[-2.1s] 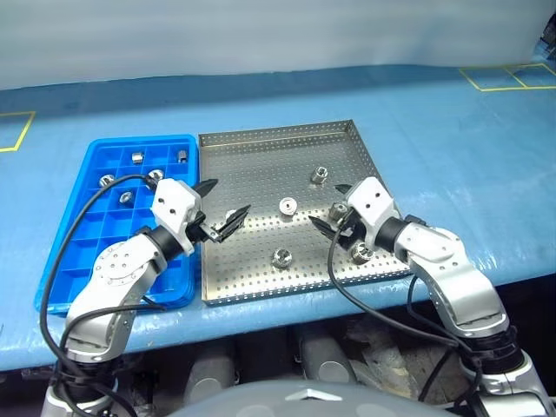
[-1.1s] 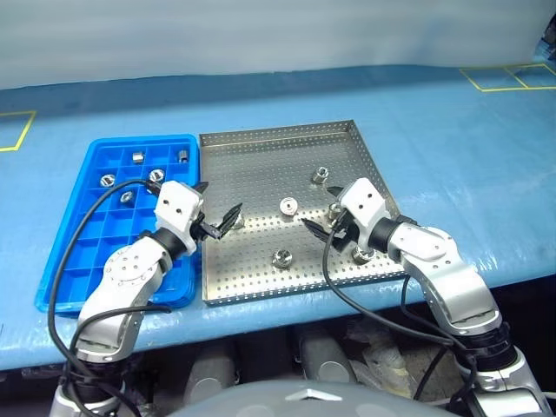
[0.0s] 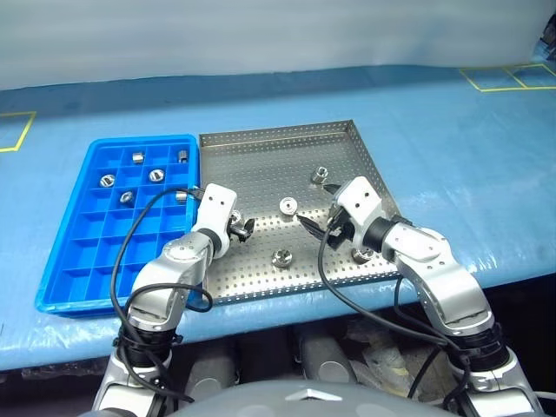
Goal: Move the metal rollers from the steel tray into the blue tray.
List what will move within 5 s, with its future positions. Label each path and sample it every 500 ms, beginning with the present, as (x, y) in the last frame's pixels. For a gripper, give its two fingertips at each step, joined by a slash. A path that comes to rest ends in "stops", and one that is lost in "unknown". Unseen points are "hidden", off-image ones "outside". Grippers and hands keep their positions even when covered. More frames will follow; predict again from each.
metal roller: (235, 218) (235, 218) (232, 214) (177, 208) (112, 211) (108, 208) hidden (90, 224) (66, 241) (62, 245) (55, 250)
metal roller: (288, 208) (288, 208) (288, 208) (295, 208) (305, 209) (303, 209) (306, 209) (288, 208) (270, 207) (264, 204) (202, 169)
metal roller: (281, 259) (281, 259) (281, 259) (288, 259) (296, 260) (295, 260) (296, 260) (282, 259) (268, 257) (265, 257) (261, 257)
metal roller: (320, 175) (320, 175) (320, 175) hidden hidden (337, 179) hidden (319, 176) (299, 172) (295, 172) (288, 171)
metal roller: (336, 213) (336, 213) (336, 213) hidden hidden hidden hidden hidden (318, 207) (314, 206) (308, 205)
metal roller: (361, 254) (361, 254) (361, 254) (368, 257) (376, 262) (374, 262) (377, 262) (363, 253) (347, 244) (343, 242) (338, 241)
metal roller: (126, 198) (126, 198) (126, 198) (136, 193) (148, 187) (145, 188) (149, 187) (126, 198) (103, 211) (98, 214) (91, 218)
left gripper: (226, 208)/(254, 219) (227, 213)/(246, 217) (224, 208)/(243, 212) (169, 202)/(189, 205) (103, 205)/(125, 206) (97, 202)/(119, 203) (83, 165)/(129, 168) (248, 181)/(276, 197) (262, 195)/(288, 209) (259, 197)/(277, 205) (195, 163)/(215, 167)
right gripper: (296, 215)/(322, 186) (297, 213)/(324, 183) (297, 210)/(325, 182) (289, 212)/(316, 183) (279, 214)/(304, 184) (280, 215)/(305, 185) (281, 213)/(308, 183) (307, 202)/(338, 175) (328, 189)/(365, 169) (327, 183)/(365, 163) (314, 183)/(351, 162)

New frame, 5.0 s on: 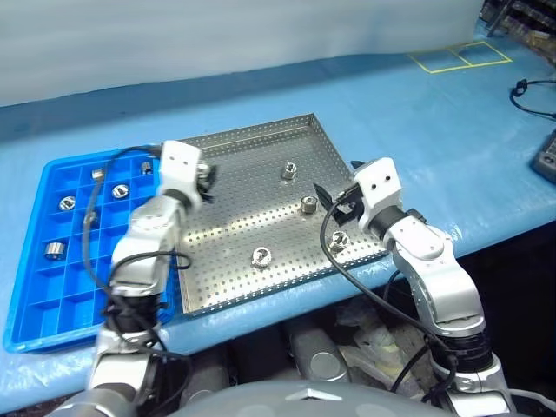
metal roller: (55, 250) hidden (101, 215) (103, 215) (97, 219) (72, 235) (66, 241) (59, 247) (60, 246) (75, 234) (111, 209)
metal roller: (202, 169) (103, 212) (114, 250) (116, 246) hidden (102, 268) (96, 273) (91, 278) (89, 279) hidden (133, 244)
metal roller: (261, 257) (281, 259) (289, 259) (291, 259) (287, 259) (272, 257) (266, 255) (259, 252) (236, 242) (129, 218) (59, 261)
metal roller: (288, 171) (317, 175) (328, 178) (329, 178) (324, 177) (305, 173) (299, 172) (293, 171) (293, 171) (299, 172) hidden
metal roller: (308, 205) (331, 210) hidden hidden hidden (322, 208) (317, 206) (312, 205) (313, 205) (319, 207) hidden
metal roller: (338, 241) (361, 251) (369, 256) (371, 257) (367, 255) (351, 247) (346, 244) (341, 242) (342, 242) (353, 248) (376, 262)
metal roller: (91, 218) (123, 199) (136, 193) (138, 192) (132, 195) (109, 207) (103, 211) (96, 215) (95, 216) hidden (147, 187)
left gripper: (195, 163)/(215, 167) (95, 204)/(119, 206) (105, 243)/(130, 246) (124, 229)/(150, 234) (203, 197)/(235, 212) (249, 213)/(270, 233) (252, 226)/(271, 245) (255, 239)/(271, 257) (232, 232)/(251, 247) (121, 210)/(143, 214) (49, 253)/(77, 253)
right gripper: (314, 183)/(351, 162) (297, 187)/(331, 164) (293, 186)/(325, 162) (292, 186)/(324, 161) (298, 187)/(331, 162) (314, 184)/(352, 162) (315, 184)/(352, 162) (315, 183)/(353, 162) (311, 183)/(348, 162) (287, 188)/(320, 163) (272, 193)/(302, 166)

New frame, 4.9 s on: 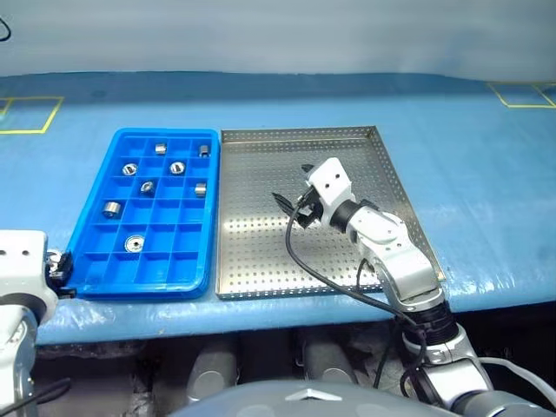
metal roller: (111, 209) (110, 209) (105, 214) (88, 223) (83, 227) (84, 226) hidden (96, 217) (106, 209) (117, 202) (132, 194)
metal roller: (134, 244) (132, 244) hidden (114, 257) (110, 261) (111, 260) (112, 259) (120, 252) (128, 244) (137, 237) (150, 229)
metal roller: (52, 260) (84, 268) hidden (77, 287) (72, 292) (73, 291) hidden (82, 280) (90, 270) (99, 260) (113, 249)
metal roller: hidden hidden (332, 179) (319, 175) (316, 173) (316, 166) (263, 156) (220, 172) (199, 193) (195, 201) (187, 187)
metal roller: hidden hidden hidden (336, 212) (332, 210) (334, 210) hidden hidden (353, 219) (358, 221) (370, 227)
metal roller: (376, 262) (375, 262) (372, 259) (361, 252) (357, 249) (358, 249) hidden hidden (374, 262) (379, 265) (389, 272)
metal roller: (147, 187) (145, 188) hidden (125, 198) (119, 201) (120, 200) (122, 198) (133, 193) (142, 187) (153, 182) (168, 177)
left gripper: (43, 252)/(69, 253) (72, 255)/(106, 256) (155, 195)/(191, 205) (233, 195)/(261, 212) (243, 206)/(272, 225) (237, 202)/(265, 219) (108, 162)/(151, 167) (33, 182)/(81, 179) (29, 228)/(75, 227) (36, 248)/(82, 248) (40, 257)/(89, 251)
right gripper: (272, 193)/(301, 166) (273, 191)/(303, 165) (300, 183)/(330, 169) (310, 179)/(335, 166) (301, 173)/(324, 163) (305, 166)/(324, 157) (247, 157)/(268, 144) (203, 178)/(223, 161) (186, 201)/(202, 182) (184, 209)/(197, 189) (176, 196)/(191, 176)

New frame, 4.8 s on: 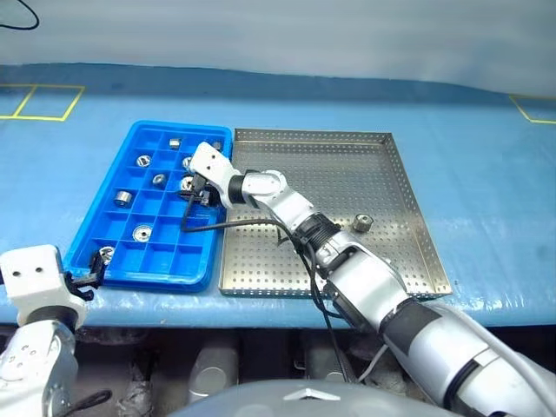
metal roller: (123, 198) (146, 187) (150, 184) (154, 182) hidden hidden (84, 222) (87, 221) stops
metal roller: (142, 234) (162, 222) (165, 220) (169, 218) hidden hidden (109, 256) (112, 255) stops
metal roller: (105, 255) (124, 240) (128, 237) (131, 235) (114, 247) (88, 271) (72, 286) (74, 285) stops
metal roller: (188, 185) (187, 189) hidden hidden (183, 206) (160, 217) (144, 225) (146, 224) hidden hidden hidden
metal roller: (362, 223) (381, 232) (387, 235) (392, 238) (374, 229) (350, 218) (336, 211) (341, 209) (345, 204) stops
metal roller: (382, 268) (400, 279) (404, 283) (408, 287) (392, 277) (370, 262) (358, 252) (359, 252) stops
metal roller: (159, 180) (182, 172) (185, 171) (189, 171) (171, 177) (141, 191) (122, 201) (124, 200) stops
left gripper: (50, 254)/(97, 252) (23, 262)/(77, 249) (48, 259)/(99, 248) (70, 253)/(118, 245) (170, 184)/(208, 193) (217, 166)/(249, 181) (232, 165)/(262, 182) (224, 168)/(254, 184) (211, 167)/(243, 182) (206, 167)/(238, 180) (207, 168)/(238, 181)
right gripper: (178, 194)/(191, 175) (173, 199)/(191, 177) (176, 195)/(194, 172) (180, 189)/(197, 166) (271, 173)/(297, 147) (309, 197)/(331, 176) (326, 218)/(343, 200) (331, 214)/(348, 199) (334, 204)/(350, 189) (336, 202)/(351, 187) (336, 204)/(354, 192)

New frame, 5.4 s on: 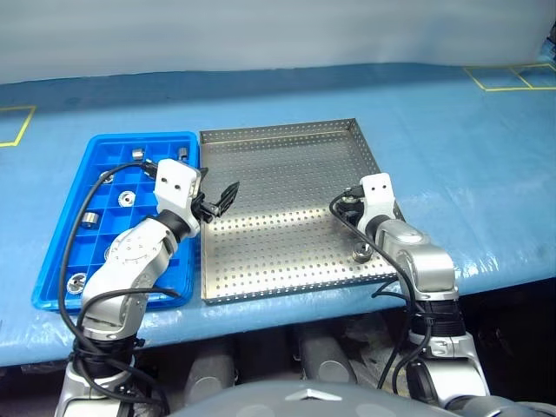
metal roller: (89, 220) (96, 215) (106, 208) (112, 203) (107, 207) (93, 217) (80, 227) (74, 231) (75, 230) (96, 215) (130, 196)
metal roller: (115, 254) (119, 250) (128, 243) (134, 239) (129, 242) (118, 251) (107, 260) (102, 263) (103, 262) (119, 251) hidden
metal roller: (76, 283) (81, 278) (90, 269) (96, 263) (91, 268) (80, 279) (69, 291) (64, 296) (66, 294) (81, 280) (110, 254)
metal roller: hidden hidden (163, 215) (169, 212) (164, 215) (152, 221) (141, 228) (136, 231) (138, 230) (155, 222) (183, 209)
metal roller: (349, 204) (277, 206) (194, 219) (179, 227) hidden hidden hidden hidden hidden (176, 250) hidden
metal roller: (362, 253) (367, 255) (373, 260) (377, 262) (373, 260) (364, 254) (355, 248) (353, 246) (330, 234) (193, 222) (165, 242)
metal roller: (127, 199) (133, 195) (143, 190) (149, 187) (144, 190) (131, 197) (118, 204) (112, 207) (114, 206) (133, 195) (166, 182)
left gripper: (208, 169)/(239, 182) (144, 186)/(181, 194) (69, 208)/(114, 211) (60, 212)/(107, 215) (98, 204)/(142, 209) (169, 193)/(206, 204) (241, 182)/(269, 199) (236, 182)/(265, 198) (198, 181)/(230, 194) (50, 207)/(98, 210) (81, 259)/(127, 260)
right gripper: (337, 207)/(356, 195) (265, 214)/(284, 197) (184, 231)/(201, 209) (170, 236)/(189, 215) (200, 235)/(221, 215) (273, 244)/(292, 226) (346, 253)/(363, 237) (343, 251)/(360, 235) (319, 238)/(337, 222) (181, 234)/(201, 209) (156, 254)/(170, 229)

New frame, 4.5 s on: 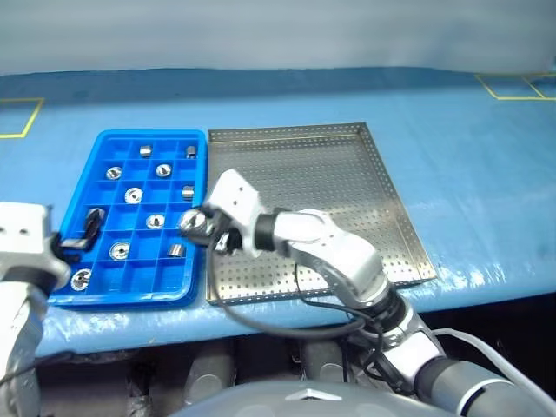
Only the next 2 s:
metal roller: (96, 215) (130, 196) (149, 185) (150, 185) (112, 208)
metal roller: (119, 251) hidden hidden (165, 220) (133, 243)
metal roller: (81, 280) (110, 254) (126, 239) (127, 239) (95, 268)
metal roller: (155, 222) (183, 209) (200, 202) (201, 202) (168, 217)
metal roller: (176, 250) hidden hidden (216, 231) hidden
metal roller: (193, 222) (165, 242) (157, 248) (173, 245) hidden
metal roller: (133, 195) (166, 182) (185, 174) (185, 174) (149, 190)
left gripper: (50, 207)/(98, 210) (81, 259)/(127, 260) (107, 284)/(151, 284) (139, 246)/(180, 253) (206, 197)/(239, 211)
right gripper: (181, 234)/(201, 209) (156, 254)/(170, 229) (149, 261)/(159, 235) (170, 222)/(184, 187) (273, 198)/(298, 174)

